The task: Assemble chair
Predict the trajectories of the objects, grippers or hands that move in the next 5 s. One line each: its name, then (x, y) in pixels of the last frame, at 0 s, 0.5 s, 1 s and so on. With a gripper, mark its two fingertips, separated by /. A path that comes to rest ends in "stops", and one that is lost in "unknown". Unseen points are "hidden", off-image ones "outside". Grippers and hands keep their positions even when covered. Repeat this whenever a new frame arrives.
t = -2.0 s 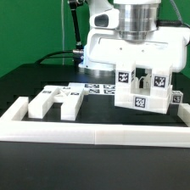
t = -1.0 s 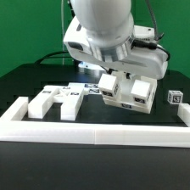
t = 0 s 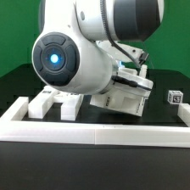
gripper: (106, 77)/(120, 82) (97, 78)/(121, 86) (84, 76)/(110, 82) (83, 65)/(110, 70) (78, 68)/(108, 70) (77, 69)/(108, 69) (62, 76)/(93, 77) (52, 79)/(83, 81) (52, 84)/(82, 85) (56, 86)/(86, 85) (52, 90)/(82, 89)

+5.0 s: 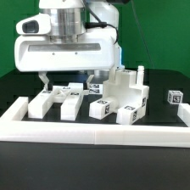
white chair backrest frame: (58, 99) (58, 99) (58, 99) (58, 99) (58, 99) (58, 99) (58, 99) (56, 100) (57, 90) (59, 78) (66, 65)
gripper: (52, 90)/(82, 89) (52, 93)/(81, 93) (53, 96)/(82, 96) (53, 101)/(82, 100) (55, 105)/(84, 104) (55, 109)/(84, 109) (55, 110)/(83, 110) (63, 110)/(75, 110) (62, 109)/(75, 109) (67, 89)/(80, 89) (70, 68)/(83, 67)

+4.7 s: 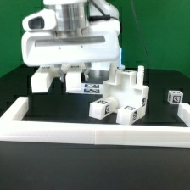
white chair backrest frame: (60, 73) (69, 60) (79, 55) (95, 52) (110, 50) (120, 51) (126, 54) (126, 55) (128, 56) (130, 57) (130, 58)
gripper: (68, 81)/(81, 80) (75, 63)/(89, 62) (79, 64)/(92, 64) (90, 58)/(102, 59) (108, 58)/(120, 58) (122, 59)/(135, 60) (126, 62)/(139, 63) (127, 63)/(139, 64) (129, 64)/(142, 65) (131, 65)/(144, 66) (131, 66)/(144, 67)

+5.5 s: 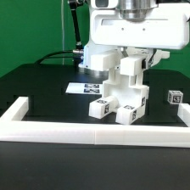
white chair seat with two legs: (121, 96) (120, 96) (119, 96) (118, 97) (118, 96) (119, 93) (120, 92) (120, 92) (118, 94) (116, 96) (116, 97)
white chair backrest frame: (130, 59) (129, 65) (128, 67) (126, 68) (127, 69) (128, 73) (129, 75) (128, 75) (126, 75) (124, 75) (123, 75)
gripper: (131, 67)/(143, 68) (130, 72)/(142, 74) (129, 75)/(141, 76) (128, 75)/(141, 77) (127, 76)/(141, 77) (118, 76)/(147, 79) (120, 69)/(149, 71) (120, 57)/(147, 58) (109, 65)/(137, 67) (102, 71)/(130, 74) (99, 73)/(129, 76)

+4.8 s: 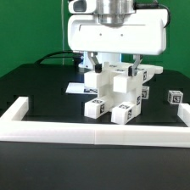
gripper: (100, 73)/(129, 75) (104, 68)/(133, 70) (126, 52)/(155, 52) (134, 54)/(162, 54) (145, 56)/(169, 57) (155, 60)/(179, 62) (160, 60)/(180, 63) (165, 69)/(185, 73) (166, 76)/(185, 82) (168, 84)/(188, 90) (167, 86)/(187, 94)

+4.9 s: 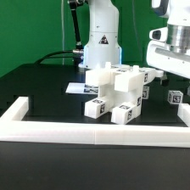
white chair seat with two legs: (116, 97) (116, 97) (116, 97) (116, 97) (116, 97) (112, 98) (107, 99) (100, 100) (94, 101) (81, 103) (72, 104)
white chair backrest frame: (123, 76) (123, 76) (123, 76) (123, 76) (123, 76) (120, 76) (114, 77) (108, 78) (103, 79) (92, 81) (85, 82)
white cube nut with tags: (175, 97) (175, 97) (175, 97) (167, 100) (153, 104) stops
gripper: (167, 86)/(187, 94) (167, 88)/(186, 96) (166, 94)/(186, 102) (169, 95)/(183, 101) (176, 98)/(176, 98) (175, 97)/(176, 97) (157, 94)/(176, 100) (146, 93)/(169, 100) (147, 93)/(170, 100) (144, 94)/(171, 98) (143, 95)/(170, 98)

